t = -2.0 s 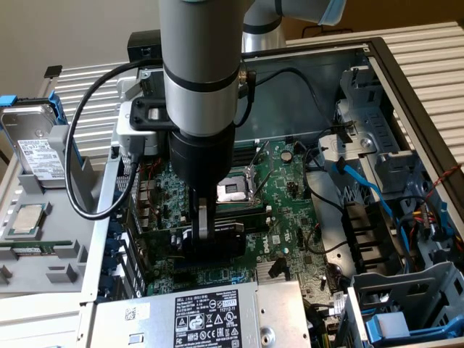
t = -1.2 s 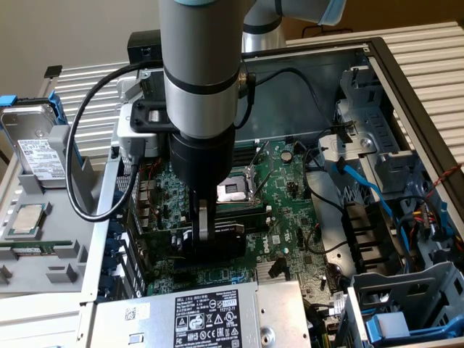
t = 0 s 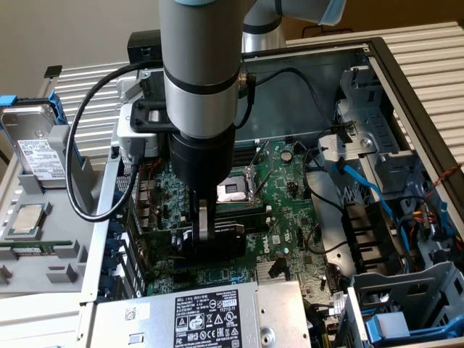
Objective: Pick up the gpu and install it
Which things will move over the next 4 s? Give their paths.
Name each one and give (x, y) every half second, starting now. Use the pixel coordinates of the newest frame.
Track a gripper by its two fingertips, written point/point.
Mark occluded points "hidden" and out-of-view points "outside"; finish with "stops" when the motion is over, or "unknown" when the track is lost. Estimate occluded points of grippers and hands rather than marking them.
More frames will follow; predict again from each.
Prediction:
black robot gripper: (204, 254)/(204, 246) (204, 255)/(204, 244) (204, 256)/(204, 242) (204, 256)/(204, 239) (204, 255)/(203, 235) (202, 247)/(201, 223) (200, 239)/(200, 215) (199, 235)/(199, 211) (199, 234)/(199, 210)

